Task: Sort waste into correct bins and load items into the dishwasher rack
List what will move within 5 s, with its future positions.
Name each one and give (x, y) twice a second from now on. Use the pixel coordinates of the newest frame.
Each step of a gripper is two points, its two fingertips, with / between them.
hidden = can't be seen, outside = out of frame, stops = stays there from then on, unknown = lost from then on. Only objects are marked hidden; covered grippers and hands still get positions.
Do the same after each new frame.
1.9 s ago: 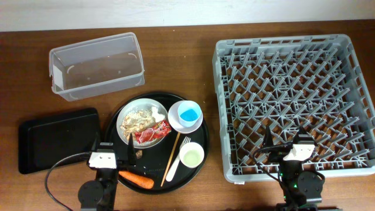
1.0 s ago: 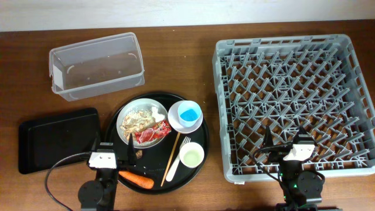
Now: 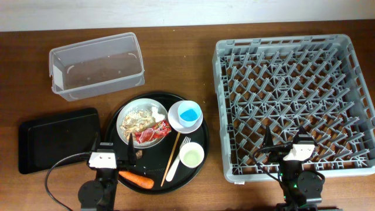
red wrapper: (152, 132) (152, 132) (152, 132) (152, 132) (146, 115) (141, 97) (134, 82) (127, 75) (124, 72) stops
crumpled white tissue: (158, 115) (158, 115) (158, 115) (158, 115) (158, 115) (158, 115) (158, 115) (158, 115) hidden hidden (114, 82)
robot's left gripper: (98, 133)/(130, 135) (98, 134)/(130, 135) (99, 132)/(131, 134) (109, 121)/(139, 123) (141, 128)/(161, 137) (151, 135)/(151, 135) (120, 76)/(120, 76) (108, 66)/(130, 68) (148, 115)/(162, 117) (156, 117)/(156, 117) (106, 59)/(112, 59)
robot's right gripper: (268, 126)/(299, 127) (268, 126)/(299, 127) (268, 131)/(300, 130) (260, 131)/(290, 129) stops

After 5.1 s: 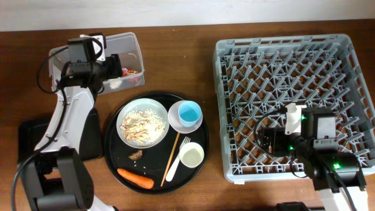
blue cup: (189, 114) (189, 114) (186, 116) (191, 92) (213, 106) (219, 110) (265, 110) (341, 134) (342, 133) (342, 134) (341, 138)
robot's left gripper: (100, 63)/(119, 61) (163, 106)/(178, 107) (175, 113)/(184, 115) (178, 88)/(178, 88) (206, 103)/(206, 103) (212, 106)/(212, 106) (135, 105)/(147, 105) (132, 107)/(143, 106) stops
robot's right gripper: (259, 133)/(289, 132) (259, 133)/(289, 132) (259, 134)/(289, 132) (243, 115)/(269, 105) (222, 130)/(226, 104) (223, 123)/(225, 108) (272, 109)/(288, 110) (338, 130)/(353, 142) (341, 127)/(356, 139) (343, 125)/(358, 138) (331, 116)/(354, 138)

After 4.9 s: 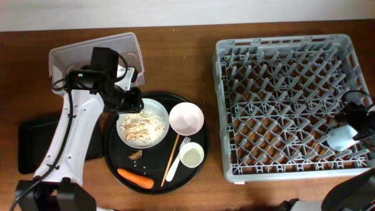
cream cup: (192, 155) (191, 155) (196, 130) (205, 96) (212, 102) (259, 104) (306, 106) (333, 108) hidden hidden (332, 107)
pink bowl: (186, 119) (186, 119) (186, 119) (186, 119) (186, 119) (186, 119) (186, 119) (186, 119) (186, 119) (186, 123) (200, 109)
robot's left gripper: (132, 107)/(143, 107) (160, 131)/(173, 134) (180, 150)/(180, 150) (200, 99)/(200, 99) (205, 103)/(205, 103) (168, 112)/(175, 109) (128, 115)/(138, 112) (128, 116)/(137, 113) (151, 112)/(163, 112) (172, 123)/(172, 123) (187, 102)/(187, 102)
robot's right gripper: (337, 121)/(363, 144) (276, 113)/(300, 121) (275, 114)/(301, 121) (221, 116)/(230, 99) (209, 115)/(212, 99) (261, 93)/(272, 90) (337, 101)/(353, 111) (321, 100)/(345, 117) (252, 108)/(281, 106) (249, 109)/(277, 107) (231, 108)/(250, 104)

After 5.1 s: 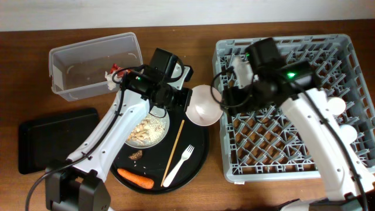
pink bowl: (204, 105) (207, 106) hidden (329, 63) (306, 71) stops
white plastic fork: (179, 166) (179, 166) (179, 166) (179, 166) (179, 166) (179, 166) (179, 166) (179, 161) (177, 154) (254, 132) (235, 141)
robot's left gripper: (189, 103)/(189, 103) (188, 104)/(194, 105) (134, 99)/(144, 97) (134, 99)/(143, 97) (132, 103)/(145, 100) (118, 115)/(137, 113) stops
robot's right gripper: (220, 107)/(238, 104) (226, 107)/(226, 107) (358, 55)/(358, 55) (330, 69)/(335, 69) (283, 79)/(317, 83) (190, 139)/(220, 137) (173, 166)/(192, 167) (177, 158)/(182, 158) (178, 148)/(178, 148) (254, 124)/(254, 124) (231, 131)/(251, 130)

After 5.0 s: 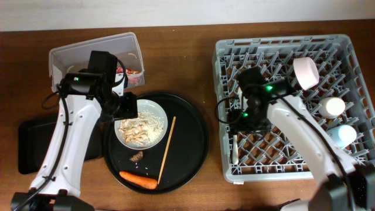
blue cup: (339, 137) (339, 137) (339, 137) (339, 137) (339, 137) (339, 137) (336, 140) (334, 142) stops
white plastic fork: (235, 141) (235, 141) (235, 141) (235, 141) (235, 141) (235, 141) (233, 140) (229, 138) stops
wooden chopstick: (166, 151) (166, 151) (166, 151) (170, 146) (198, 127) (234, 126) hidden (223, 124) stops
grey plate: (141, 124) (141, 124) (141, 124) (141, 125) (141, 125) (141, 125) (141, 125) (141, 125) (141, 125) (142, 128) (140, 137)
rice and food scraps: (140, 128) (140, 128) (140, 129) (140, 130) (140, 130) (140, 130) (140, 130) (140, 130) (140, 130) (141, 132) (139, 141)
round black tray: (156, 142) (156, 142) (156, 143) (156, 143) (156, 143) (156, 143) (156, 143) (156, 143) (156, 143) (156, 146) (156, 153)
carrot: (139, 180) (139, 180) (140, 180) (142, 182) (142, 182) (142, 182) (142, 182) (142, 182) (142, 182) (140, 184) (142, 193)
small brown food piece: (137, 156) (137, 156) (137, 157) (138, 158) (138, 158) hidden hidden (138, 158) (138, 158) (138, 160) (138, 168)
robot's left gripper: (118, 116)/(137, 113) (155, 138)/(172, 141) (162, 152)/(177, 154) (166, 154)/(167, 154) (204, 127)/(204, 127) (239, 130)/(239, 130) (226, 128)/(242, 126) (150, 114)/(168, 109) (163, 121)/(173, 118) (167, 123)/(169, 122) (163, 144)/(164, 144)
robot's right gripper: (231, 131)/(251, 130) (287, 119)/(313, 127) stops

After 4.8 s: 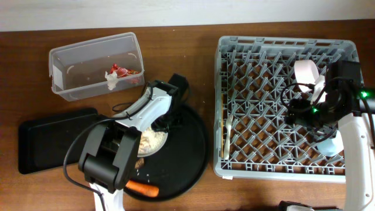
grey plate: (141, 132) (138, 145) (138, 141) (134, 137) (130, 124) (99, 123) (79, 121) (74, 116) (96, 105) (153, 90) (218, 66)
rice and food scraps: (141, 136) (137, 149) (138, 145) (134, 141) (129, 129) (98, 131) (77, 136) (72, 142) stops
round black tray: (156, 149) (155, 159) (155, 158) (152, 156) stops
carrot: (141, 188) (143, 199) (141, 198) (133, 194) (131, 192) stops
small brown food piece: (138, 164) (138, 174) (137, 173) (132, 169) stops
robot's left gripper: (168, 129)/(169, 129) (158, 134)/(173, 134) (163, 131)/(164, 131) (161, 133)/(161, 133) (156, 123)/(156, 123) (112, 112)/(112, 112) (93, 109)/(93, 109) (71, 108)/(71, 108) (64, 105)/(64, 105) (99, 100)/(99, 100) (226, 77)/(226, 77)
robot's right gripper: (285, 119)/(311, 128) (285, 119)/(311, 128) (285, 119)/(311, 128) (285, 120)/(311, 128) (285, 120)/(311, 128) (285, 120)/(311, 128) (285, 120)/(311, 128) (285, 120)/(311, 128) (285, 120)/(311, 129) (289, 123)/(316, 132) (292, 125)/(320, 134)

